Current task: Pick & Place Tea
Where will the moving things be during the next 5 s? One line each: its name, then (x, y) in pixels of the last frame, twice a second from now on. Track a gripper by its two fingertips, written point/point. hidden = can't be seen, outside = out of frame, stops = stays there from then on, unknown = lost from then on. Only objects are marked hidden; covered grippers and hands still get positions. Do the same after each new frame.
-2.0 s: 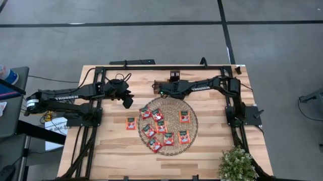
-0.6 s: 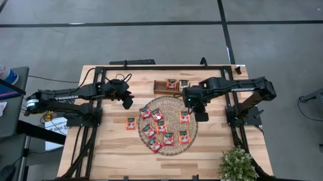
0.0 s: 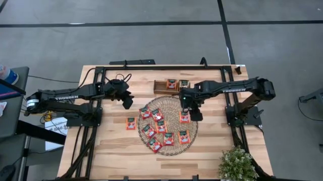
robot's right gripper: (190, 114)/(189, 107) (188, 117)/(186, 110) (186, 118)/(184, 111) (185, 119)/(184, 113) (185, 116)/(184, 114) (184, 112)/(184, 112) (174, 90)/(174, 90) (174, 81)/(174, 81) stops

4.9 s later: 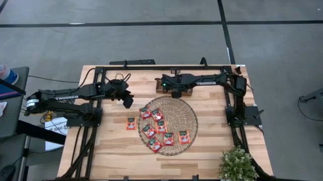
robot's right gripper: (173, 80)/(173, 80) (175, 80)/(175, 80) (175, 82)/(175, 82) (175, 82)/(175, 82) (174, 83)/(174, 83) (175, 85)/(175, 85) (175, 86)/(174, 83) (183, 79)/(183, 75) (198, 83)/(198, 81) (205, 91)/(205, 91) (202, 90)/(202, 90)

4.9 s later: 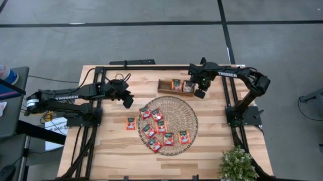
orange tea packet: (177, 85) (177, 85) (175, 84) (172, 84) stops
wooden tea box: (176, 87) (176, 87) (175, 87) (172, 86) stops
robot's right gripper: (203, 90)/(203, 90) (198, 89)/(198, 89) (194, 86)/(194, 86) (191, 84)/(191, 84) (188, 81)/(188, 81) (195, 82)/(195, 82) (201, 105)/(201, 104) (195, 123)/(193, 118) (189, 129)/(187, 123) (185, 136)/(183, 130) (183, 136)/(182, 131)

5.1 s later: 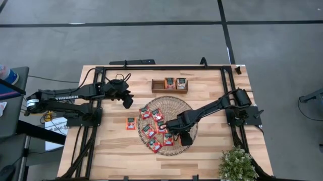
robot's right gripper: (183, 137)/(182, 132) (182, 136)/(182, 134) (181, 131)/(181, 131) (177, 105)/(177, 104) (178, 82)/(178, 82) (174, 81)/(174, 81) (172, 75)/(172, 75) (170, 80)/(170, 80) stops

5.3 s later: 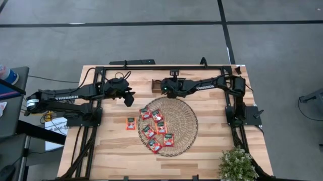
robot's left gripper: (133, 89)/(135, 92) (133, 88)/(135, 92) (133, 89)/(135, 92) (132, 94)/(135, 97) (128, 109)/(130, 113) (127, 116)/(129, 120) (132, 113)/(134, 117) (133, 108)/(135, 113) (134, 113)/(136, 119) (132, 115)/(133, 122) (131, 118)/(131, 124)
robot's right gripper: (169, 79)/(169, 79) (168, 80)/(168, 78) (170, 67)/(170, 64) (192, 86)/(193, 84) (198, 98)/(199, 96) (196, 103)/(196, 101) stops

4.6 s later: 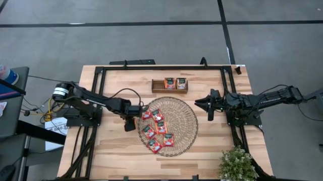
robot's left gripper: (132, 116)/(133, 122) (131, 118)/(131, 123) (131, 117)/(131, 117) (144, 97)/(144, 97) (164, 86)/(164, 86) (163, 86)/(163, 86) (161, 87)/(161, 87) (161, 88)/(161, 88) (164, 87)/(164, 87) stops
robot's right gripper: (195, 103)/(195, 102) (195, 104)/(195, 102) (195, 104)/(195, 102) (194, 103)/(194, 101) (182, 95)/(182, 91) (169, 86)/(170, 81) (165, 90)/(167, 85) (165, 91)/(166, 86) (165, 89)/(167, 84) (166, 86)/(166, 85) (167, 84)/(167, 84)

